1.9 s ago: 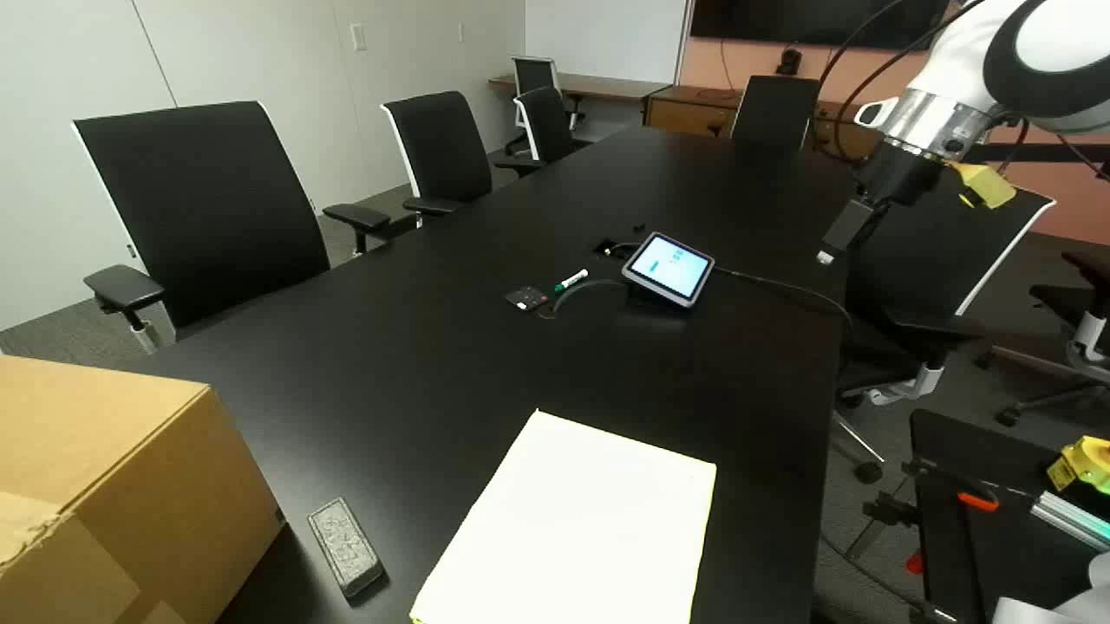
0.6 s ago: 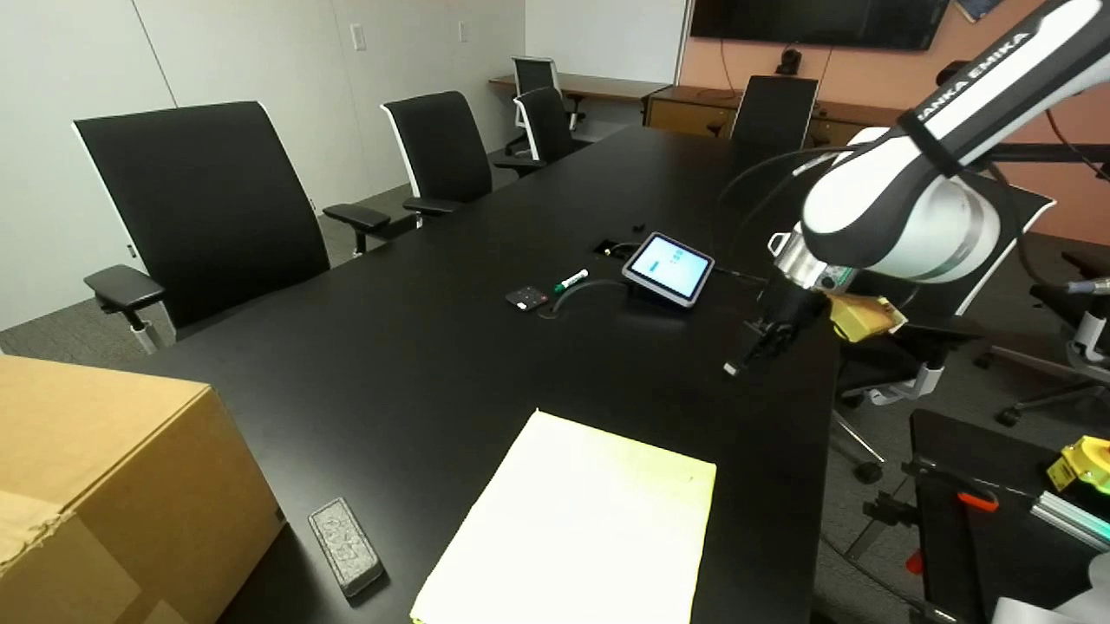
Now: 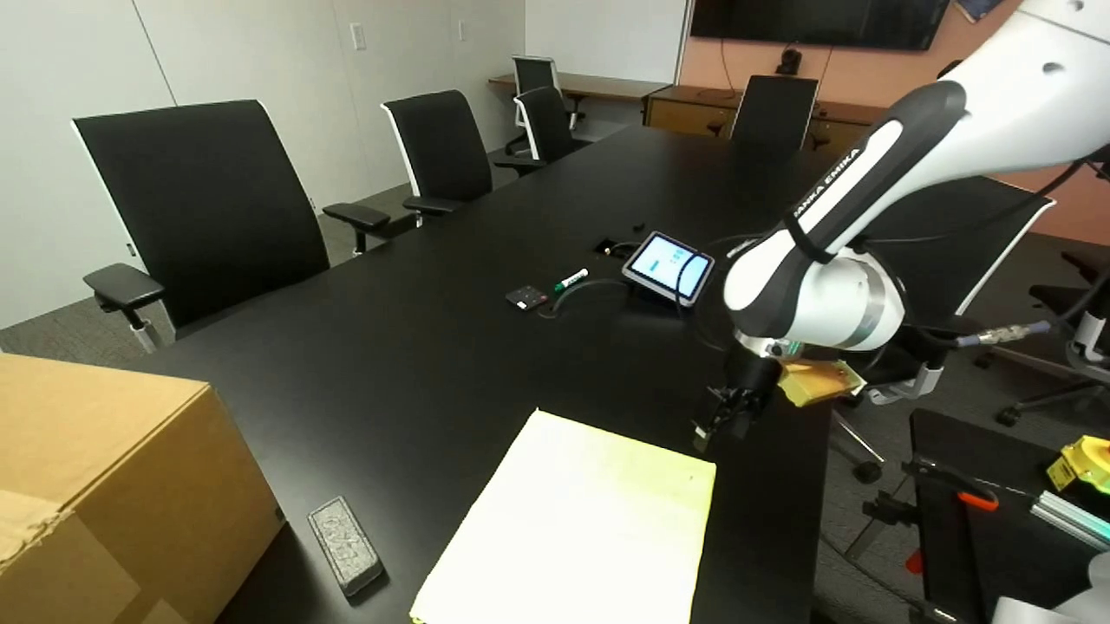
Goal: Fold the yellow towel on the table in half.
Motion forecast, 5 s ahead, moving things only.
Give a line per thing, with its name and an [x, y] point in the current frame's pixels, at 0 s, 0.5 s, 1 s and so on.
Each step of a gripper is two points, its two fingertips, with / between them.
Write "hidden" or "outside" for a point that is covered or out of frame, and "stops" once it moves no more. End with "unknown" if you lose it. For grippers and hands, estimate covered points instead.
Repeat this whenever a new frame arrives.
yellow towel: [576, 551] [576, 551] [576, 551] [576, 551] [576, 551] [576, 551] [576, 551] [579, 550] [586, 547] [595, 543] [617, 530]
gripper: [737, 437]/[702, 449] [735, 461]/[701, 476] [732, 479]/[698, 497] [719, 481]/[686, 500] [705, 470]/[670, 485] [697, 463]/[666, 474] [691, 462]/[669, 470] [689, 468]/[678, 472] [684, 476]/[682, 477] [704, 469]/[703, 470] [730, 450]/[729, 450]

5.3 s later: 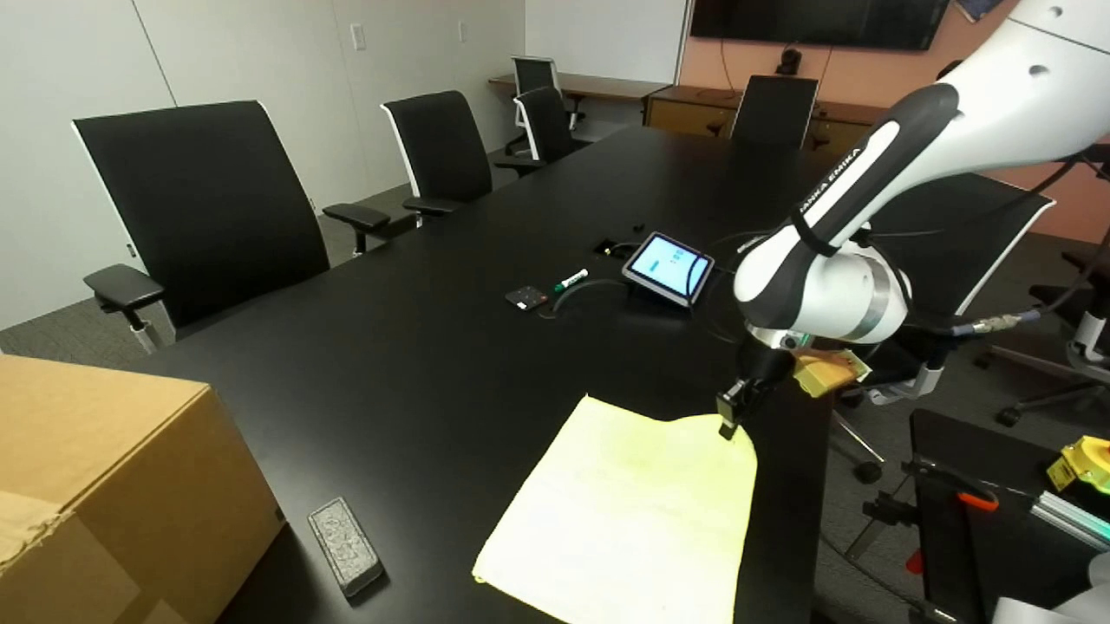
yellow towel: [630, 523] [625, 522] [621, 523] [608, 527] [597, 527] stops
gripper: [728, 436]/[727, 437] [682, 403]/[681, 404] [643, 413]/[642, 413] [607, 409]/[605, 409] [592, 404]/[588, 405] [602, 401]/[575, 410] [629, 438]/[593, 462] [660, 510]/[630, 551] [681, 552]/[651, 601] [726, 601]/outside [725, 610]/outside

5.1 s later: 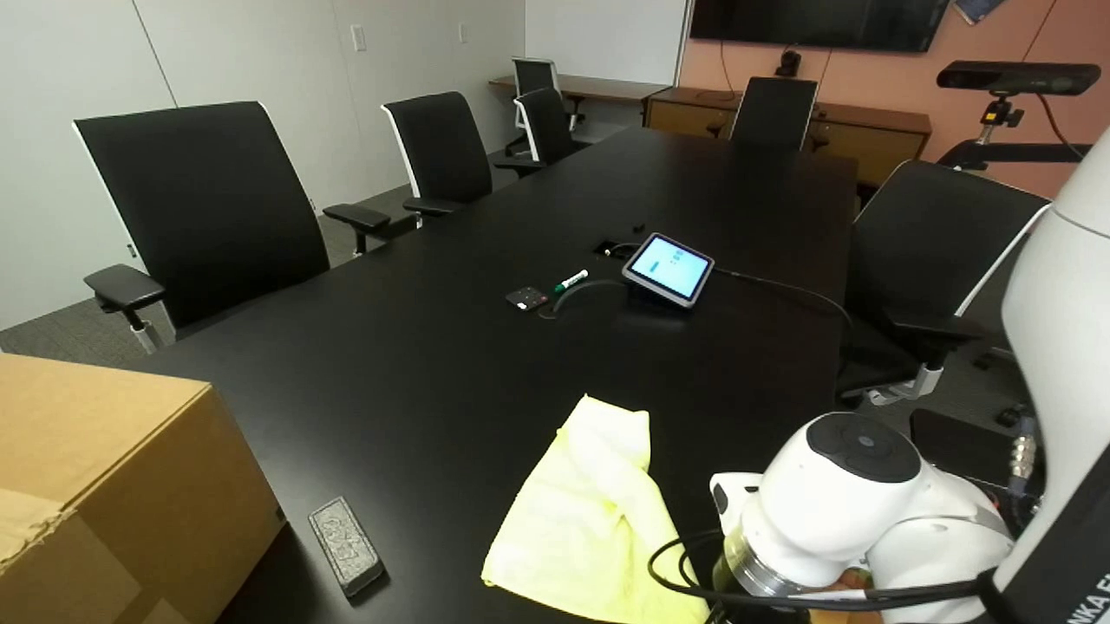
yellow towel: [597, 529] [597, 529] [597, 529] [597, 529] [597, 529] [597, 529] [595, 528] [592, 527] [589, 526] [574, 521] [554, 513]
gripper: [723, 608]/outside [709, 576]/outside [708, 565]/[675, 617] [707, 562]/[675, 612] [702, 571]/[679, 607] [697, 565]/[676, 599] [694, 579]/[687, 590] [691, 582]/[688, 587] [675, 577]/[674, 579] [611, 552]/[609, 554] [540, 533]/[537, 534]

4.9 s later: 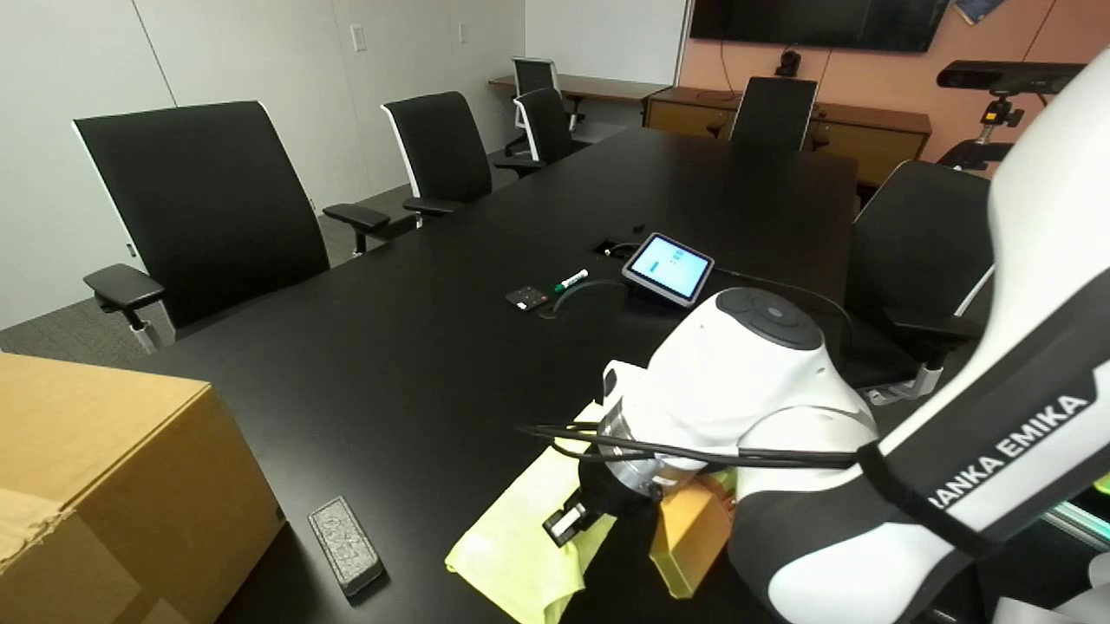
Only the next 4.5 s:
gripper: [558, 535]/[556, 537] [502, 526]/[500, 528] [484, 501]/[482, 503] [499, 465]/[469, 486] [575, 436]/[531, 464] [679, 427]/[637, 451] [782, 423]/[743, 445] [777, 351]/[744, 366] [851, 303]/[823, 317] [915, 281]/[887, 297]

